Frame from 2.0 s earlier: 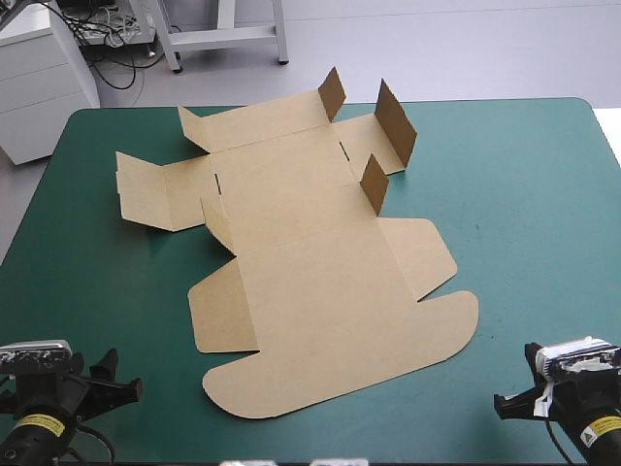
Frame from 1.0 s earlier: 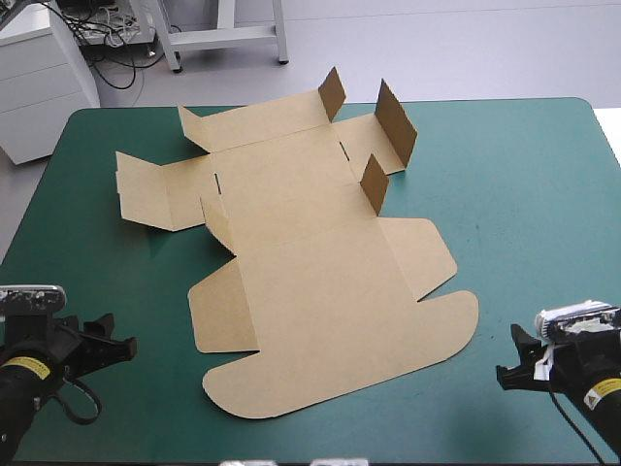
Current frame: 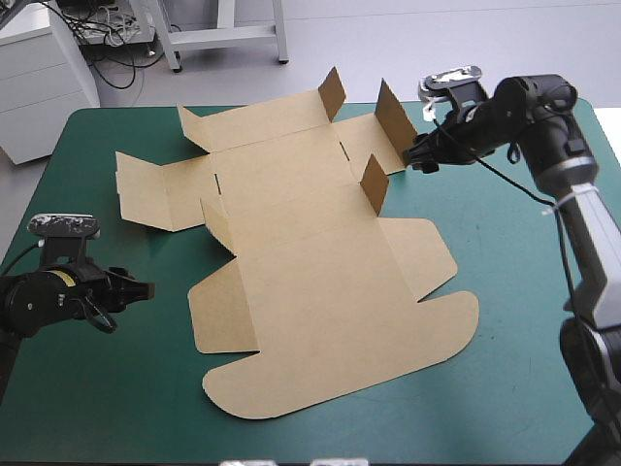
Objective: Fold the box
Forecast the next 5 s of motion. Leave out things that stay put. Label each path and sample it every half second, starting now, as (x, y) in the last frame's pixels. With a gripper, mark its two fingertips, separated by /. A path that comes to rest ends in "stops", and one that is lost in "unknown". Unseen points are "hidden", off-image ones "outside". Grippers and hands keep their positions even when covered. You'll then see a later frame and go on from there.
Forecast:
brown cardboard box: (305, 252) (305, 252) (305, 252) (305, 252) (312, 258) (323, 266) (336, 260) (342, 257) (345, 269) stops
left gripper: (121, 272)/(124, 276) (122, 275)/(125, 279) (123, 278)/(125, 282) (123, 281)/(126, 284) (118, 291)/(121, 295) (113, 302)/(116, 305) (108, 301)/(111, 305) (107, 299)/(110, 303) (107, 296)/(110, 300) (112, 294)/(115, 298) (119, 292)/(122, 296)
right gripper: (421, 172)/(417, 149) (404, 178)/(403, 161) (386, 183)/(389, 173) (369, 189)/(375, 185) (372, 191)/(378, 187) (375, 193)/(379, 188) (363, 172)/(365, 167) (358, 170)/(358, 165) (355, 185)/(355, 179) (362, 175)/(363, 164) (375, 147)/(378, 130)

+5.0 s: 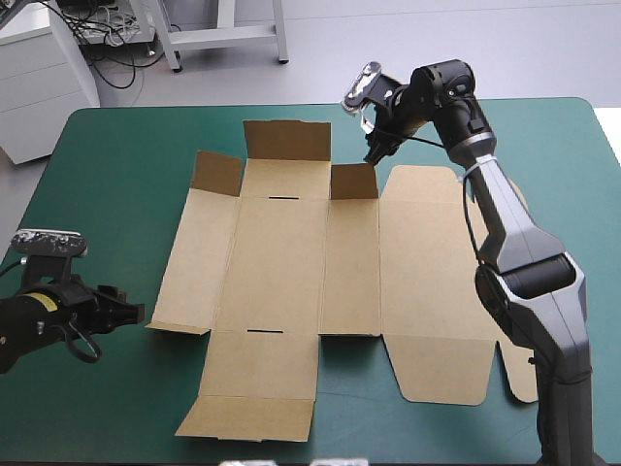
brown cardboard box: (345, 274) (345, 274) (345, 274) (345, 274) (345, 274) (345, 274) (346, 274) (357, 268) (353, 274) (346, 282) (347, 290)
left gripper: (119, 292)/(122, 296) (129, 249)/(131, 253) (119, 249)/(120, 255) (132, 249)/(121, 262) (149, 261)/(130, 280) (174, 283)/(154, 301) (198, 283)/(192, 289) (210, 280)/(207, 285) (206, 262)/(203, 267) (209, 225)/(206, 226) (252, 181)/(250, 177)
right gripper: (376, 147)/(378, 129) (445, 95)/(439, 72) (483, 156)/(474, 132) (491, 210)/(484, 185) (490, 211)/(482, 186) (491, 211)/(484, 186) (491, 211)/(484, 186) (491, 211)/(484, 186) (491, 211)/(484, 186) (491, 211)/(484, 186) (516, 218)/(512, 201)

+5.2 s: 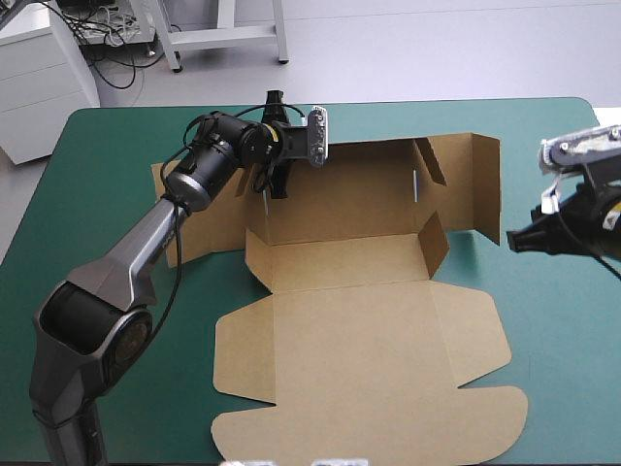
brown cardboard box: (351, 293) (363, 300) (364, 305) (368, 306) (370, 306) (370, 306) (374, 306) (376, 307) (374, 308) stops
left gripper: (282, 163)/(282, 157) (293, 165)/(293, 159) (297, 176)/(297, 171) (305, 183)/(305, 177) (307, 183)/(307, 177) (311, 183)/(311, 178) (317, 184)/(317, 178) stops
right gripper: (537, 223)/(535, 213) (542, 265)/(541, 259) (541, 257)/(540, 251) (556, 243)/(555, 237) (562, 211)/(561, 205) (562, 138)/(561, 132) (522, 130)/(521, 124) (496, 146)/(495, 142) (485, 166)/(485, 161) (480, 186)/(479, 181) (477, 218)/(475, 212)

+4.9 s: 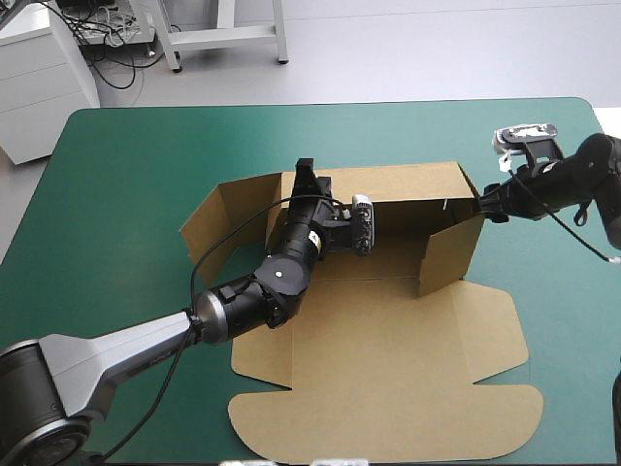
brown cardboard box: (371, 311) (371, 311) (370, 310) (369, 309) (369, 307) (370, 306) (370, 304) (382, 311) (392, 317) stops
left gripper: (319, 184)/(319, 179) (319, 184)/(319, 179) (318, 184)/(318, 178) (316, 182)/(316, 177) (314, 181)/(314, 175) (311, 181)/(311, 175) (309, 180)/(309, 174) (332, 203)/(334, 188) (318, 197)/(321, 179) (256, 152)/(257, 141) (168, 158)/(166, 152)
right gripper: (481, 208)/(479, 202) (466, 247)/(465, 239) (453, 241)/(463, 224) (439, 227)/(459, 206) (434, 214)/(453, 196) (435, 203)/(448, 191) (435, 192)/(444, 187) stops

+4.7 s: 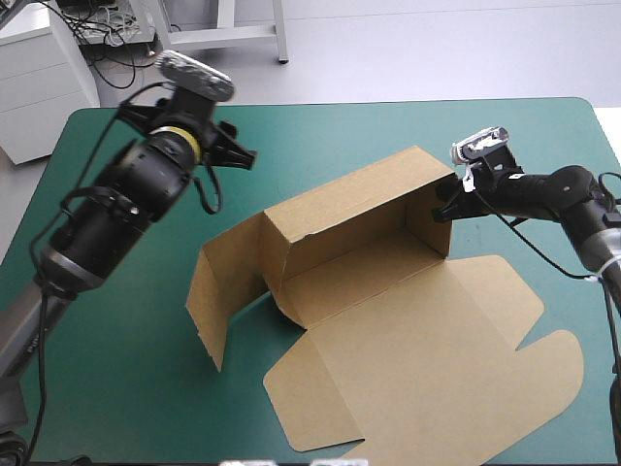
brown cardboard box: (393, 317) (389, 317) (387, 316) (385, 315) (384, 314) (383, 309) stops
left gripper: (230, 133)/(229, 125) (121, 178)/(118, 173) (103, 196)/(100, 192) (105, 209)/(102, 205) (106, 220)/(103, 216) stops
right gripper: (436, 191)/(441, 187) (437, 193)/(442, 189) (441, 188)/(446, 184) (445, 181)/(451, 178) (445, 175)/(452, 173) (427, 174)/(439, 173) (414, 170)/(430, 170) (424, 165)/(441, 164) (417, 191)/(435, 189) (405, 197)/(427, 188) (419, 201)/(438, 190)

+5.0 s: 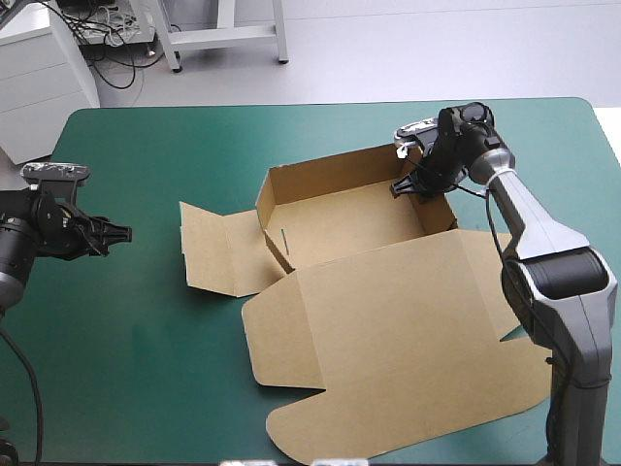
brown cardboard box: (382, 305) (393, 292) (401, 267) (389, 237) (384, 229) (390, 232) (394, 234) (397, 235) (389, 238) (381, 241) (376, 244)
left gripper: (105, 222)/(102, 218) (105, 220)/(103, 216) (114, 214)/(111, 211) (168, 207)/(166, 202) (217, 188)/(216, 183) (251, 164)/(250, 158) (273, 145)/(272, 138) (291, 128)/(289, 122) (302, 132)/(301, 126) (301, 142)/(300, 135) (296, 149)/(295, 143)
right gripper: (420, 201)/(438, 190) (433, 182)/(443, 177) (460, 158)/(467, 155) (473, 135)/(480, 132) (471, 130)/(477, 127) (466, 135)/(473, 132) (464, 138)/(471, 135) (464, 139)/(471, 136) (455, 143)/(461, 141) (447, 147)/(453, 144) (441, 150)/(448, 147)

